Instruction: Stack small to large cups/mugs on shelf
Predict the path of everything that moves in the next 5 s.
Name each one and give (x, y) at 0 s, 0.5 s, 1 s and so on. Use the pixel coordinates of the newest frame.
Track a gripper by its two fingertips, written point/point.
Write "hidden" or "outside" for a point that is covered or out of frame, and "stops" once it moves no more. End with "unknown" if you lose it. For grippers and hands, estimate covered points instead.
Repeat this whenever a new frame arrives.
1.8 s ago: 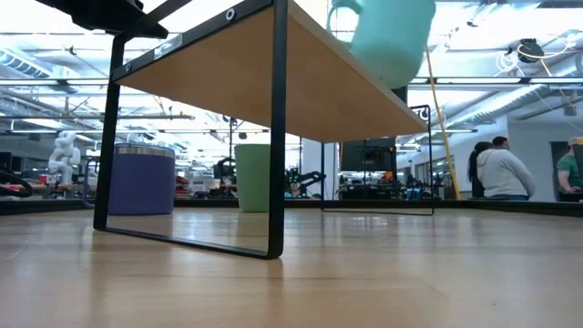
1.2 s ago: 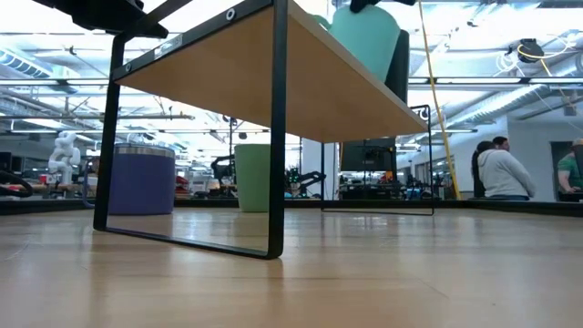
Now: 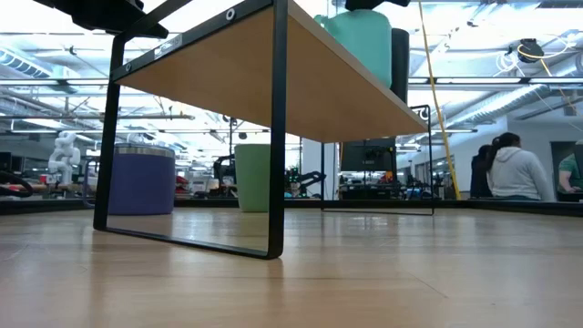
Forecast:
robot's right gripper: (344, 8)/(348, 17) outside/(351, 10) outside outside outside outside outside outside outside outside outside

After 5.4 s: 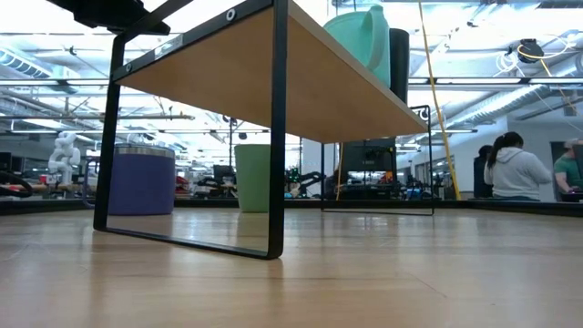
clear glass mug: hidden hidden hidden hidden (576, 41) (518, 19) hidden hidden hidden hidden hidden
robot's left gripper: (166, 28)/(164, 27) (166, 28)/(164, 27) (166, 28)/(164, 27) (167, 27)/(165, 26) (167, 27)/(165, 26) (167, 27)/(165, 26) (167, 27)/(165, 26) (167, 27)/(165, 26) (167, 27)/(165, 26) outside outside

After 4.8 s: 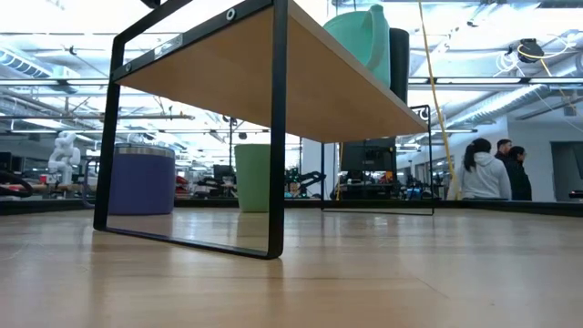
clear glass mug: hidden (310, 0) (312, 1) (310, 3) (293, 5) (303, 11) (311, 15) stops
robot's left gripper: outside outside outside outside (266, 7)/outside (263, 14)/outside (260, 22)/(250, 1) (257, 27)/(249, 8) outside outside outside
robot's right gripper: outside outside outside outside outside outside outside outside/(336, 4) outside outside outside

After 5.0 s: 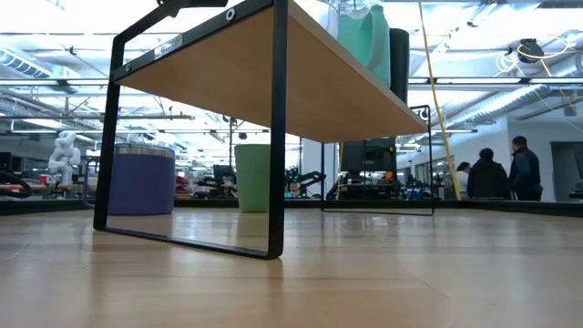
robot's left gripper: outside (225, 1)/outside (225, 2)/outside (224, 14)/(220, 4) (189, 43)/(187, 33) (137, 72)/(129, 62) (192, 57)/(186, 56) (236, 90)/(231, 92) (255, 129)/(245, 133) (251, 152)/(242, 158) (246, 155)/(243, 156)
robot's right gripper: outside outside outside outside (469, 38)/(469, 38) (484, 45)/(484, 45) (482, 47)/(482, 47) stops

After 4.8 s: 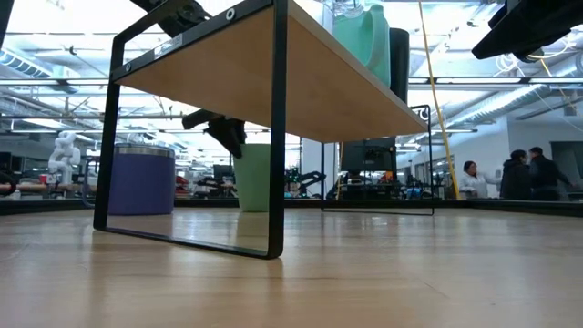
robot's left gripper: (246, 155)/(242, 157) (246, 148)/(245, 148) (247, 75)/(247, 75) (262, 10)/(262, 10) outside (294, 43)/(294, 43) (302, 57)/(301, 58) (304, 54)/(302, 54) (311, 53)/(306, 54) (320, 56)/(314, 58) (327, 52)/(317, 55)
robot's right gripper: (477, 47)/(477, 47) (477, 46)/(477, 46) (477, 46)/(477, 46) (477, 47)/(477, 47) (477, 47)/(477, 47) (478, 46)/(478, 46) (479, 45)/(479, 45) (479, 45)/(479, 45) (480, 46)/(480, 46) (486, 41)/(486, 41) (487, 38)/(487, 38)

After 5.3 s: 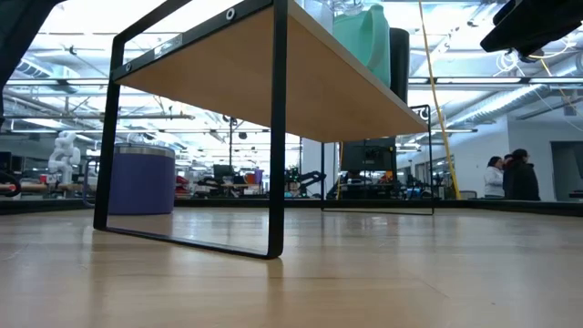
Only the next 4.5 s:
robot's left gripper: (325, 43)/(315, 47) outside outside outside outside (175, 6)/(170, 3) (149, 41)/(151, 40) (140, 77)/(143, 77) (123, 111)/(127, 110) (101, 137)/(101, 138)
robot's right gripper: (487, 38)/(487, 38) (482, 32)/(482, 32) (474, 28)/(474, 28) stops

